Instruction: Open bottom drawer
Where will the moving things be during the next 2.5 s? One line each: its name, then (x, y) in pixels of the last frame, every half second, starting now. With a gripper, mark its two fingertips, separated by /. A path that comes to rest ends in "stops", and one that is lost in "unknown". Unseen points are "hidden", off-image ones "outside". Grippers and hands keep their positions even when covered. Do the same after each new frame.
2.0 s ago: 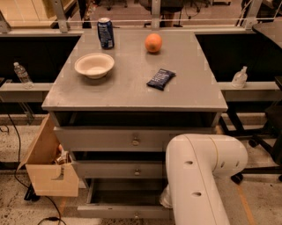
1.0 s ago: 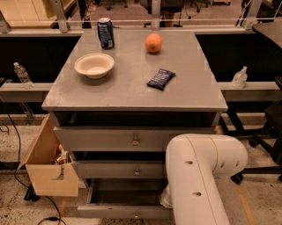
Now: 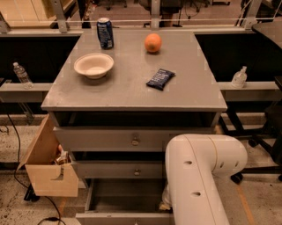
robot gripper: (160, 208)/(168, 210) (161, 205)/(169, 207) (163, 203)/(170, 205) (164, 200)/(171, 202) (167, 198)/(173, 200) (168, 198)/(175, 200)

